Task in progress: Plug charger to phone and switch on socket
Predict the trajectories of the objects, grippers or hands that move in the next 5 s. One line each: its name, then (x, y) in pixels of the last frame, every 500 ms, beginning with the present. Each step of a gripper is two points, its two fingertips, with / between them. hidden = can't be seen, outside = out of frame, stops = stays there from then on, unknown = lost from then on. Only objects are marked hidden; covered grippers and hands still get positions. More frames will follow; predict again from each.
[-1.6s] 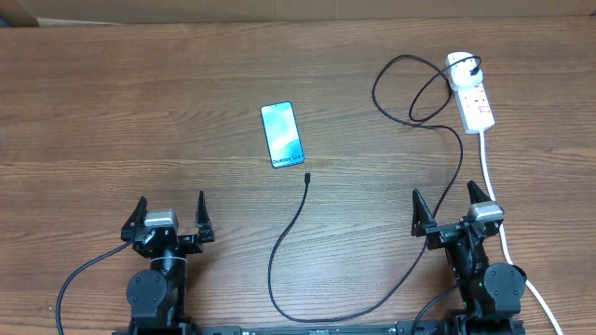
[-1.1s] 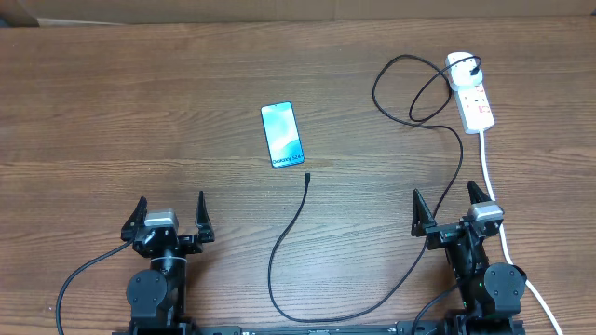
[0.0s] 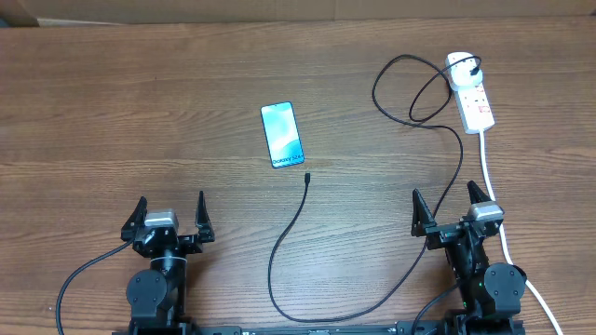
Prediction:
robot's left gripper: (147, 199)/(198, 195) (147, 199)/(198, 195) (147, 199)/(198, 195) (147, 199)/(198, 195) (147, 199)/(198, 195) (147, 199)/(198, 195) (147, 199)/(198, 195) (202, 186)/(245, 214) (182, 200)/(237, 234) (189, 185)/(241, 216) (170, 161)/(223, 158)

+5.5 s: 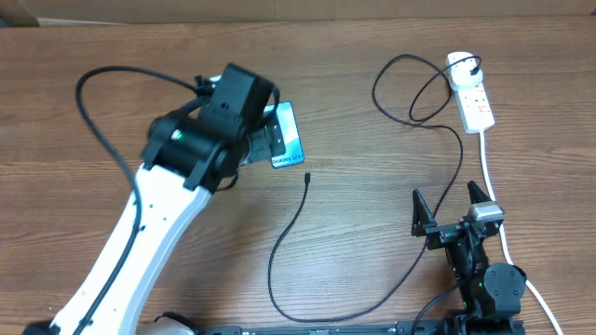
robot's left gripper: (217, 148)/(270, 133) (251, 126)/(299, 116) (257, 126)/(299, 115) (262, 138)/(302, 129) (263, 141)/(303, 132) (261, 139)/(300, 130) (261, 137)/(300, 128) (261, 140)/(299, 132) (265, 139)/(296, 132) (263, 140)/(301, 131) (267, 140)/(296, 133)

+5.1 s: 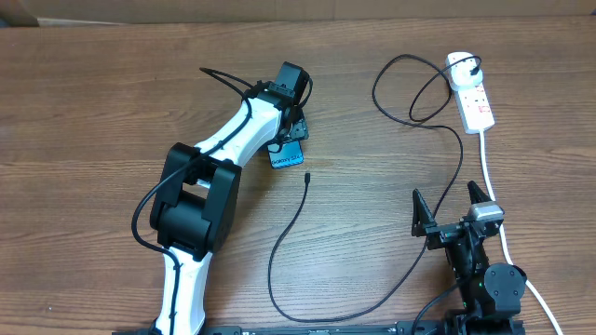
blue-screen smartphone: (282, 135) (279, 145) (279, 145) (279, 145) (279, 145) (278, 146) (277, 148) (279, 153) (284, 153) (283, 147) (281, 141)
robot's left gripper: (267, 140)/(296, 133) (265, 144)/(295, 138) (262, 146)/(302, 138) (256, 151)/(294, 138) (262, 152)/(295, 142) (262, 151)/(295, 142) (264, 150)/(292, 143) (267, 156)/(295, 149) (271, 157)/(296, 143) (279, 154)/(302, 136) (276, 147)/(298, 129)
robot's right gripper: (418, 192)/(468, 183) (418, 192)/(468, 183) (418, 192)/(468, 183) (418, 192)/(468, 183) (418, 192)/(468, 183) (418, 192)/(468, 183) (418, 192)/(468, 183) (418, 192)/(468, 183) (418, 192)/(468, 183) (418, 192)/(468, 183) (379, 232)/(403, 200)

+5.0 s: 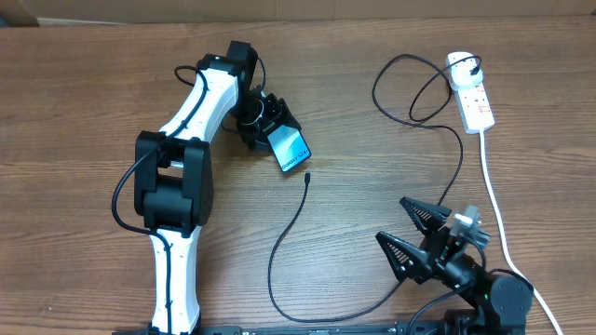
blue-screen smartphone: (281, 141) (279, 120) (281, 103) (298, 106) (301, 115) (305, 119) (308, 121) (310, 121) (310, 122) (310, 122) (320, 117)
robot's left gripper: (276, 147)/(298, 129) (255, 117)/(280, 102) (272, 116)/(298, 95) (292, 120)/(311, 90) (297, 131)/(317, 101) (299, 133)/(321, 105) (300, 134)/(322, 106) (304, 136)/(326, 107) (304, 136)/(326, 107) (304, 136)/(326, 106) (299, 140)/(329, 100)
robot's right gripper: (379, 232)/(403, 200) (388, 204)/(413, 188) (366, 157)/(380, 161) (314, 134)/(335, 139) (322, 127)/(340, 132) (324, 131)/(337, 136) (326, 131)/(336, 135) (325, 131)/(333, 134) (328, 132)/(332, 134) stops

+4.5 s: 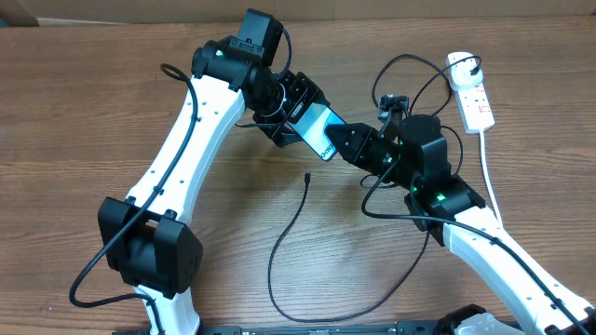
blue-screen smartphone: (310, 122) (320, 117) (330, 113) (337, 109) (332, 112) (324, 115) (320, 115) (316, 116) (313, 117) (306, 118) (276, 126)
robot's left gripper: (304, 136)/(326, 106) (299, 140)/(329, 100) (259, 127)/(299, 96) (179, 188)/(231, 157) (264, 140)/(287, 102) (309, 119)/(317, 96) (313, 117)/(317, 101) (314, 117)/(318, 102) (315, 114)/(317, 106) (316, 111)/(316, 111) (270, 119)/(270, 119)
robot's right gripper: (329, 131)/(331, 131) (331, 132)/(331, 132) (358, 126)/(358, 126) (355, 120)/(355, 120) (351, 123)/(351, 123) (341, 126)/(341, 126) (340, 125)/(340, 125) (332, 127)/(332, 127) (332, 126)/(332, 126) (333, 120)/(332, 132) (334, 132)/(346, 164)

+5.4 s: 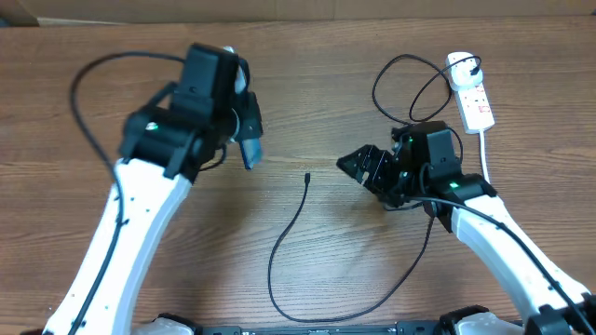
blue-screen smartphone: (244, 119) (236, 133) (234, 118) (220, 115) (223, 117) (223, 117) (223, 117) (223, 118) (225, 119) (227, 113) (229, 101)
robot's left gripper: (245, 113)/(245, 113) (242, 126)/(242, 126) (236, 111)/(236, 111) (225, 110)/(225, 110) (228, 112)/(228, 112) (228, 112)/(228, 112) (228, 112)/(229, 112) (228, 113)/(229, 113) (229, 114)/(229, 114) (235, 104)/(235, 104) (239, 93)/(239, 93)
robot's right gripper: (340, 168)/(365, 185) (320, 190)/(346, 201) (318, 154)/(353, 163) (310, 173)/(334, 179) (313, 178)/(327, 182) (304, 184)/(316, 187) (305, 185)/(312, 187) (306, 185)/(310, 187) (308, 186)/(308, 186) (294, 184)/(294, 184) (274, 197)/(274, 197)

